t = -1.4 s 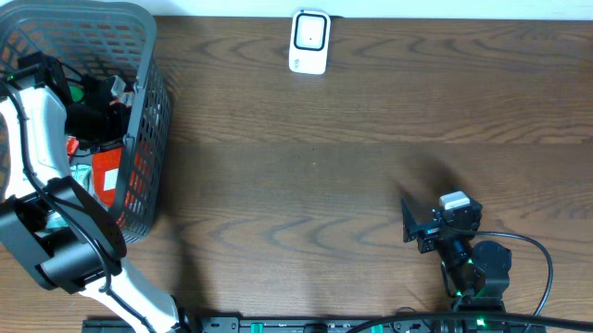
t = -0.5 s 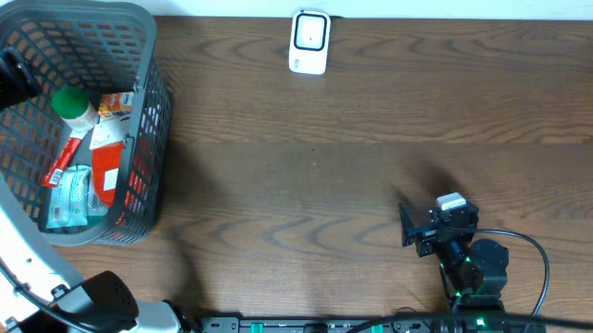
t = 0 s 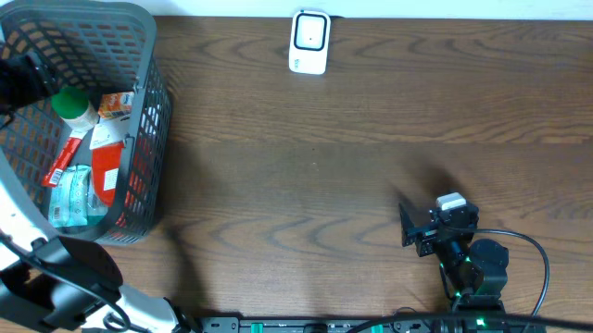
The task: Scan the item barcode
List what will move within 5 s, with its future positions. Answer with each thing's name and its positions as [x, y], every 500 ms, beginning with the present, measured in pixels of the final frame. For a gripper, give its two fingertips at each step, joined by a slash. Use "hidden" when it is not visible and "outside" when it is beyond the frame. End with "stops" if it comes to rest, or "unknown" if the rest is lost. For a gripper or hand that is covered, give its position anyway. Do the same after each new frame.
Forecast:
robot's left gripper: [17, 84]/[57, 71] [20, 85]/[59, 72] [4, 75]/[50, 64] [6, 78]/[51, 66] [7, 79]/[52, 67] outside/[46, 59] [13, 73]/[53, 61] [32, 58]/[74, 49] [43, 64]/[82, 51] [52, 81]/[87, 65] [47, 94]/[80, 74]

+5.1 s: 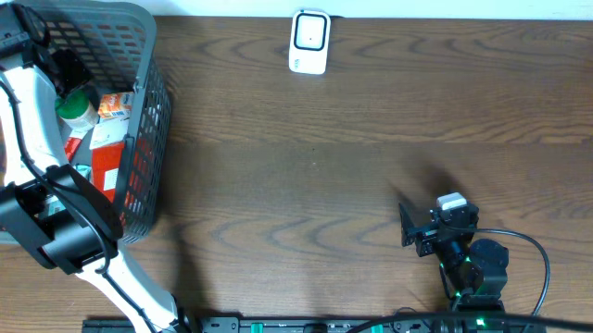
white jar with green lid: [75, 108] [75, 108] [75, 108] [75, 108] [75, 108] [75, 108] [75, 108] [77, 106] [77, 105] [71, 99] [63, 88]
robot's left gripper: [47, 97]/[79, 76] [54, 106]/[89, 90] [53, 99]/[93, 97] [50, 96]/[89, 98] [51, 107]/[88, 105] [58, 107]/[94, 104] [60, 108]/[94, 105] [64, 107]/[91, 104] [63, 108]/[91, 104] [56, 102]/[85, 97] [48, 94]/[78, 89]

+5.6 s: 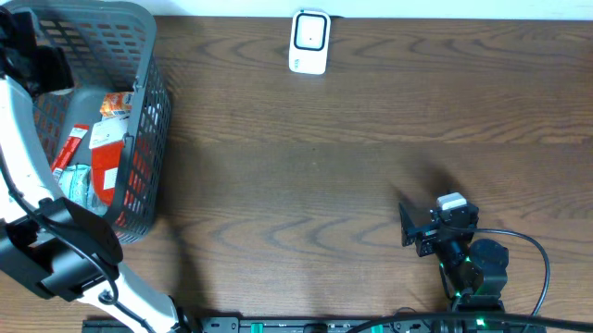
white jar with green lid: [51, 71] [55, 69] [58, 67] [61, 60] [64, 38] [79, 31] [97, 23] [120, 18] [145, 16] [164, 21] [182, 26]
robot's left gripper: [33, 73]/[67, 68] [33, 75]/[67, 70] [36, 69]/[70, 64] [46, 64]/[79, 59] [37, 43]/[74, 40] [58, 36]/[95, 35] [76, 27]/[113, 28] [94, 17]/[132, 21] [124, 14]/[161, 21] [143, 23]/[179, 31] [161, 26]/[196, 35]

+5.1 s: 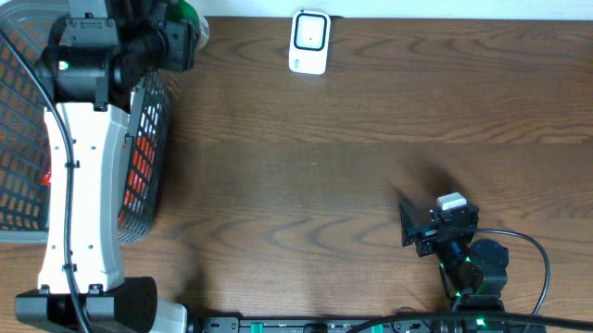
white jar with green lid: [185, 27] [184, 26] [202, 52] [221, 81] [236, 95] [248, 110] [253, 121] [252, 119] [246, 118] stops
robot's left gripper: [161, 22]/[196, 32] [155, 14]/[191, 23] [188, 53]/[218, 62] [204, 80]/[232, 89] [220, 87]/[247, 96] [235, 110]/[259, 118] [241, 116]/[264, 123] [239, 115]/[262, 123] [233, 114]/[257, 122] [233, 114]/[256, 122] [231, 114]/[254, 126]

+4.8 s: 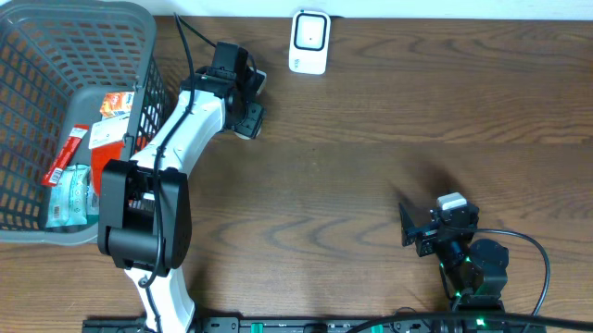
robot's left gripper: [232, 114]/[255, 125] [226, 116]/[253, 130] [225, 117]/[253, 129] [229, 119]/[257, 130] [221, 95]/[253, 107] [139, 35]/[198, 46] [7, 73]/[69, 64] [37, 100]/[86, 98] [42, 125]/[87, 125] [59, 137]/[101, 138] [45, 152]/[84, 150]

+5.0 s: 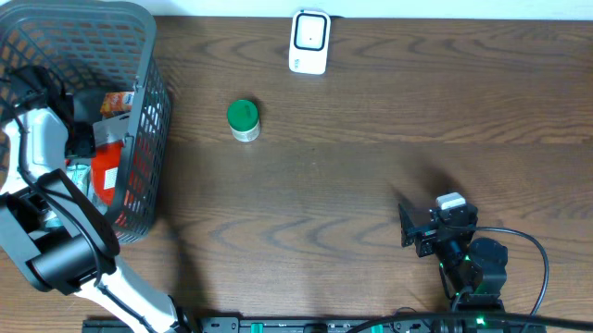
red stick sachet: [65, 155] [65, 155] hidden hidden hidden hidden [69, 153] [64, 149] [57, 143] [65, 148] [73, 153]
robot's left gripper: [45, 152]/[84, 150] [54, 158]/[83, 156] [54, 155]/[81, 154] [55, 151]/[80, 150] [62, 154]/[84, 154] [69, 154]/[78, 154] [71, 154]/[76, 154] [71, 154]/[76, 154] [57, 139]/[61, 139] [42, 127]/[45, 127] [37, 131]/[58, 129]

